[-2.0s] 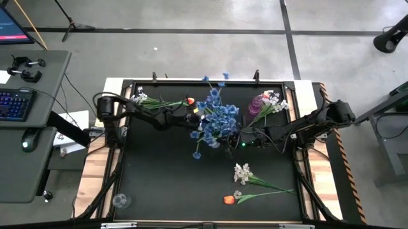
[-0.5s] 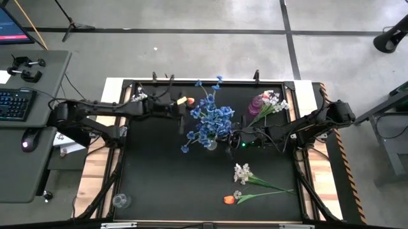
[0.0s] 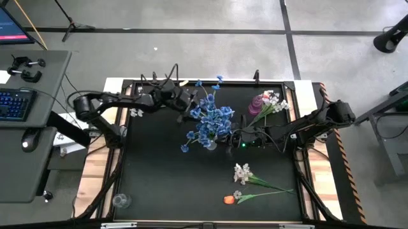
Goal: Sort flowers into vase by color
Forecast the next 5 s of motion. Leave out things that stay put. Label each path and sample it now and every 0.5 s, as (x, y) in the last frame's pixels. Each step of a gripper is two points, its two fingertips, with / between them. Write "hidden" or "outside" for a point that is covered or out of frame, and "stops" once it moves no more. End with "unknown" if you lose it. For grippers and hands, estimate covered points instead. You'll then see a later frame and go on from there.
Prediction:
clear ribbed vase: (212, 141) (212, 141) (212, 141) (212, 141) (211, 143) (211, 145) (211, 152) stops
left gripper: (201, 117)/(205, 106) (203, 116)/(209, 105) (204, 117)/(210, 107) (204, 118)/(210, 109) (205, 120)/(210, 112) (207, 121)/(211, 115) (208, 124)/(211, 119) stops
right gripper: (214, 141)/(215, 132) (214, 141)/(215, 132) (214, 141)/(215, 132) (214, 141)/(215, 132) (214, 141)/(216, 132) (215, 142)/(216, 131) (216, 143)/(218, 130) (219, 144)/(220, 129) (223, 140)/(224, 127) (220, 139)/(223, 129) (213, 141)/(219, 135)

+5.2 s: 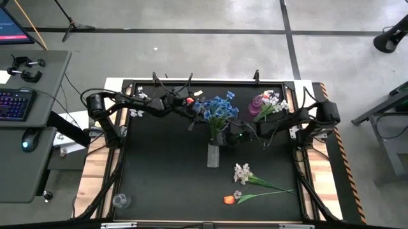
blue flower bouquet: (217, 116) (217, 115) (215, 111) (214, 108) (215, 104) (216, 99) (217, 88) (217, 80) (219, 81) stops
clear ribbed vase: (214, 153) (210, 153) (210, 153) (211, 152) (214, 148) (217, 141) (216, 120) (215, 105) (216, 103) stops
left gripper: (210, 124)/(212, 121) (210, 124)/(212, 121) (211, 122)/(212, 118) (207, 122)/(209, 117) (201, 121)/(203, 114) (196, 119)/(198, 111) (194, 116)/(197, 107) (190, 112)/(194, 105) (175, 105)/(180, 95) (173, 103)/(178, 92) (182, 106)/(185, 99)
right gripper: (210, 142)/(217, 137) (207, 144)/(216, 144) (207, 144)/(216, 144) (208, 144)/(216, 145) (210, 141)/(219, 142) (212, 135)/(221, 137) (210, 117)/(219, 120) (208, 104)/(217, 109) (209, 102)/(217, 107) (215, 108)/(220, 98) (229, 106)/(230, 93)

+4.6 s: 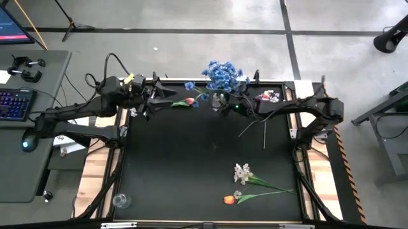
purple vase: (256, 106) (256, 106) (256, 106) (256, 106) (256, 106) (256, 106) (256, 106) (256, 106) (256, 106) (255, 105) (247, 99)
left gripper: (173, 102)/(178, 92) (185, 107)/(187, 101) (198, 109)/(197, 107) (208, 105)/(206, 100) (210, 102)/(206, 94) (213, 100)/(209, 92) (215, 98)/(212, 91) (215, 95)/(212, 91) (213, 92)/(211, 89) stops
right gripper: (217, 110)/(221, 96) (232, 105)/(233, 92) (246, 101)/(244, 88) (248, 101)/(245, 88) (248, 101)/(245, 88) (248, 101)/(245, 88) (248, 101)/(245, 88) (246, 100)/(244, 89) (242, 98)/(240, 91) (245, 108)/(245, 100) (239, 100)/(240, 93)

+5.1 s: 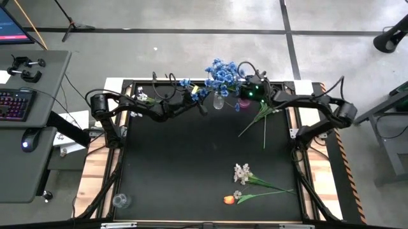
white flower bunch: (266, 109) (266, 109) (266, 109) (266, 109) (266, 109) (266, 109) (267, 104) (273, 76) (259, 59) (253, 56) (254, 60)
left gripper: (213, 92)/(211, 89) (213, 92)/(211, 89) (211, 97)/(208, 90) (197, 112)/(195, 104) (193, 120)/(191, 114) (193, 125)/(191, 122) (194, 125)/(191, 121) (194, 119)/(191, 114) (197, 118)/(196, 113) (199, 116)/(199, 112) (199, 115)/(199, 111)
right gripper: (237, 97)/(238, 91) (239, 99)/(241, 91) (246, 101)/(248, 94) (253, 104)/(254, 97) (252, 111)/(256, 109) (251, 118)/(258, 122) (255, 116)/(259, 117) (261, 99)/(263, 96) (252, 79)/(253, 75) (247, 74)/(248, 70) (248, 75)/(249, 71)

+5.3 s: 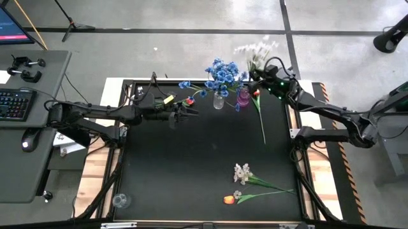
white flower bunch: (256, 62) (250, 73) stops
white flower bunch: (151, 102) (151, 102) (151, 102) (151, 102) (151, 102) (151, 103) (152, 106) (153, 108) (154, 110) (155, 111) (157, 112)
orange tulip: (170, 104) (170, 104) (170, 104) (170, 104) (170, 104) (170, 104) (171, 108) (172, 112) (173, 117) (173, 126) (174, 136)
left gripper: (199, 115)/(199, 111) (198, 116)/(198, 112) (189, 108)/(192, 102) (180, 109)/(182, 102) (173, 108)/(173, 101) (174, 106)/(173, 99) (177, 111)/(178, 106) (178, 116)/(178, 111) (178, 120)/(179, 116) (175, 128)/(177, 124) (172, 136)/(173, 132)
right gripper: (249, 76)/(251, 73) (252, 80)/(259, 69) (265, 68)/(275, 62) (264, 73)/(274, 68) (259, 79)/(267, 75) (253, 83)/(261, 78) (251, 85)/(259, 80) stops

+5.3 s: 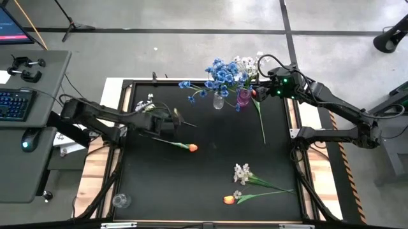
white flower bunch: (158, 113) (158, 114) (157, 114) (157, 114) (157, 114) (158, 114) (161, 108) (163, 90) (144, 63) (193, 75) (208, 83)
left gripper: (170, 141)/(171, 137) (167, 135)/(170, 127) (164, 128)/(169, 117) (164, 124)/(169, 114) (165, 122)/(169, 115) (167, 119)/(169, 116) (168, 117)/(170, 114) (167, 111)/(170, 108) (162, 88)/(160, 85) (199, 103)/(198, 100) (210, 109)/(209, 106)
right gripper: (251, 87)/(259, 81) (252, 86)/(259, 81) (252, 86)/(259, 81) (253, 86)/(260, 81) (253, 85)/(260, 81) (253, 85)/(260, 81) (253, 85)/(260, 81) (253, 83)/(260, 78) (243, 87)/(245, 78) (214, 106)/(214, 96) (213, 109)/(214, 98)

